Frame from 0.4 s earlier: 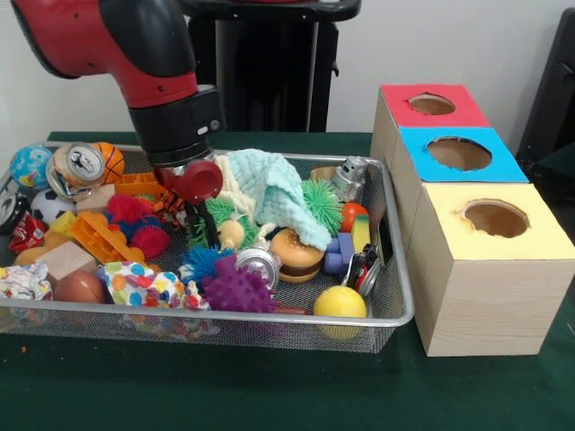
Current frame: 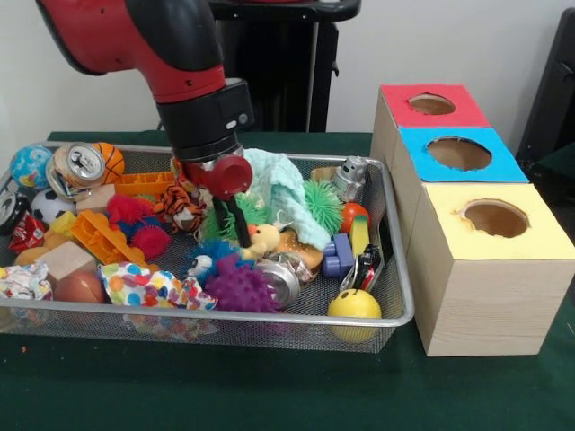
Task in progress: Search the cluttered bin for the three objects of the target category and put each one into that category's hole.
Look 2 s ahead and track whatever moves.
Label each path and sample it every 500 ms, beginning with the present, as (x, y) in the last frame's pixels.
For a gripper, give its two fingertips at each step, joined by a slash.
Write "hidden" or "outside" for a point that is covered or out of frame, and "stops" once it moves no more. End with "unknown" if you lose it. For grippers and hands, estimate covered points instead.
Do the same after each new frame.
yellow plush duck: (261, 242) (279, 242) (268, 246) (260, 253) (259, 260)
green spiky ball: (236, 220) (255, 216) (239, 221) (226, 228) (219, 234)
blue spiky toy with eyes: (212, 263) (217, 255) (208, 256) (195, 257) (183, 257)
cream knitted cloth: (220, 195) (218, 199) (214, 199) (218, 201) (229, 205)
gripper: (239, 245)/(224, 237) (271, 242)/(254, 234) (251, 255)/(231, 246) (216, 265)/(193, 256) (176, 264)/(152, 253)

